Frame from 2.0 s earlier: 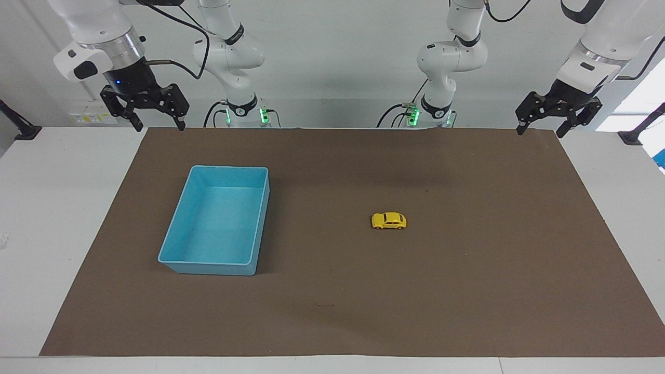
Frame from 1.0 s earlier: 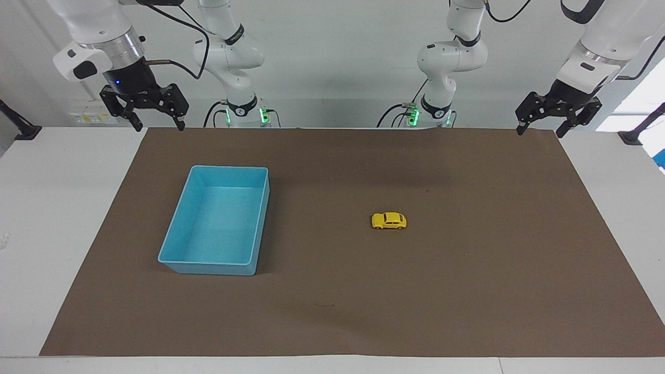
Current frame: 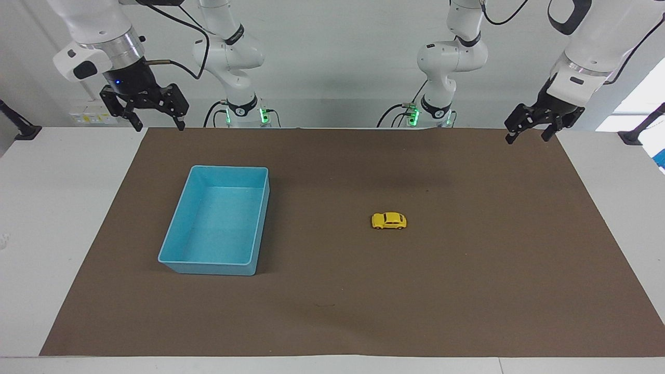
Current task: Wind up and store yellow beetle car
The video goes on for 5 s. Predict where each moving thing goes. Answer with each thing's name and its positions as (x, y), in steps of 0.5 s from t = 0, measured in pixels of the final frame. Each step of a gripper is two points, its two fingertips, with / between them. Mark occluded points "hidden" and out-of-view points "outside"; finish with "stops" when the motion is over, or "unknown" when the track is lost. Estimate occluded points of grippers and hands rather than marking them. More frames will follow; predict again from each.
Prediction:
yellow beetle toy car: (389, 220) (389, 220) (389, 220) (389, 220) (389, 220) (389, 220) (389, 220) (389, 220) (389, 220) (393, 221) (414, 226)
right gripper: (509, 143)/(545, 140) (486, 170)/(512, 158) (476, 190)/(483, 175) (457, 207)/(449, 182) (417, 227)/(409, 202) (402, 231)/(395, 207) (400, 230)/(393, 208) (399, 230)/(392, 210) (400, 225)/(392, 216) (406, 227)/(397, 217) (428, 232)/(418, 221)

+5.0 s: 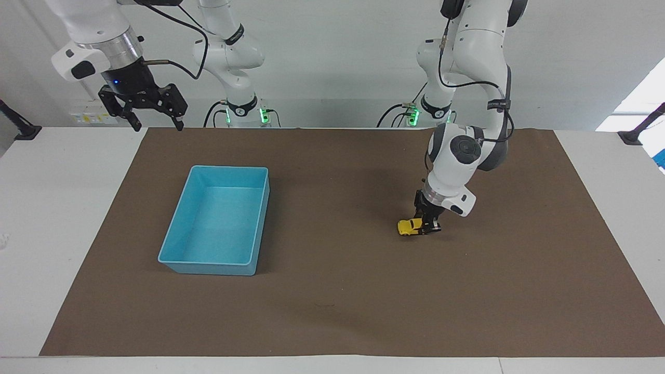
yellow beetle toy car: (414, 226) (430, 226) (430, 226) (429, 226) (426, 227) (387, 229) (294, 231) (288, 232) stops
left gripper: (138, 130)/(181, 129) (138, 130)/(181, 129) (138, 130)/(181, 129) (138, 130)/(181, 129) (138, 130)/(181, 129) (138, 130)/(181, 129) (138, 130)/(181, 129) (138, 130)/(181, 129) (140, 130)/(182, 129) (153, 131)/(196, 127) (158, 135)/(203, 123)
right gripper: (427, 232)/(418, 221) (445, 233)/(434, 222) (445, 233)/(434, 222) (444, 233)/(434, 222) (442, 237)/(431, 218) (444, 241)/(431, 214) (448, 242)/(436, 215) (456, 243)/(447, 216) (470, 235)/(468, 209) (483, 223)/(492, 203) (493, 208)/(520, 195)

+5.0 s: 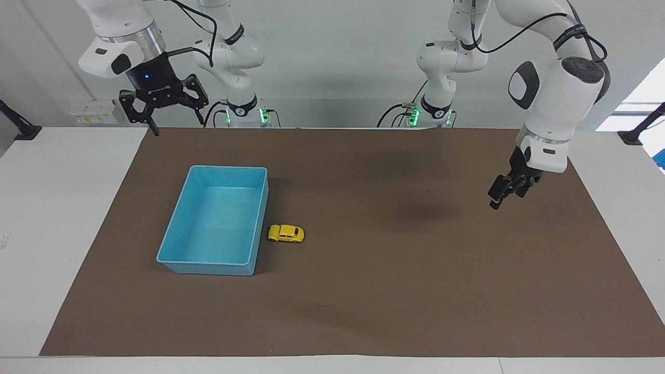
left gripper: (157, 135)/(203, 124) (182, 139)/(217, 115) (223, 146)/(244, 118) (248, 174)/(260, 144) (254, 194)/(264, 165) (261, 212)/(268, 185) (268, 230)/(273, 206) (274, 242)/(279, 221) (277, 245)/(280, 224) (277, 244)/(281, 227) (277, 239)/(280, 228)
right gripper: (494, 209)/(519, 195) (492, 190)/(525, 183) (507, 164)/(544, 161) (516, 142)/(554, 141) (522, 136)/(561, 136) stops

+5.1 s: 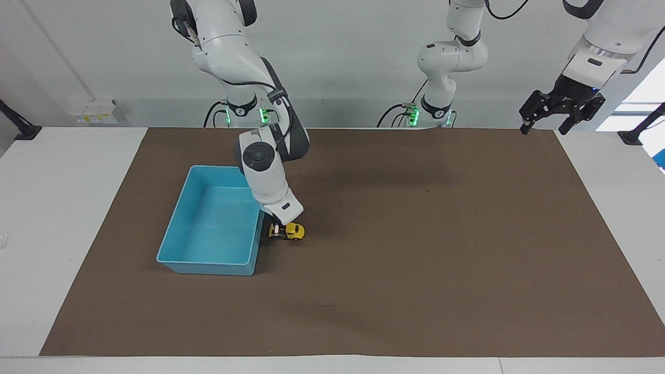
yellow beetle toy car: (287, 231) (291, 231) (292, 221) (274, 203) (241, 203) (224, 202) (217, 204) (218, 209) (221, 215) stops
left gripper: (277, 238)/(279, 228) (282, 238)/(284, 227) (283, 229)/(285, 218) (263, 210)/(266, 200) (228, 211)/(233, 201) (210, 210)/(215, 200) (204, 212)/(209, 201) (206, 216)/(211, 206) (210, 223)/(214, 212) stops

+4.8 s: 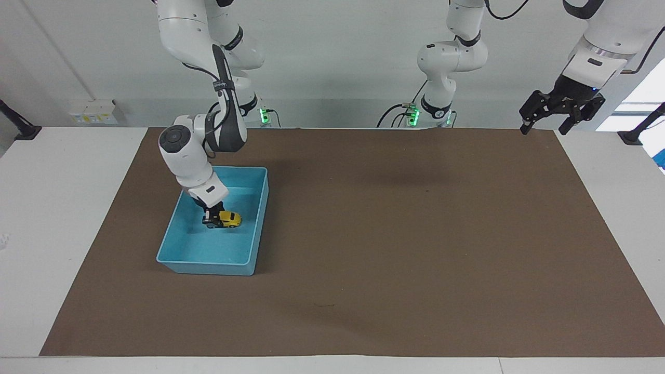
left gripper: (212, 226)/(216, 215) (211, 229)/(216, 212) (208, 228)/(215, 207) (203, 220)/(212, 197) (196, 207)/(208, 180) (189, 192)/(205, 164) (181, 172)/(203, 145) (174, 156)/(203, 132) (169, 145)/(205, 125) (166, 139)/(207, 125) (164, 137)/(206, 126)

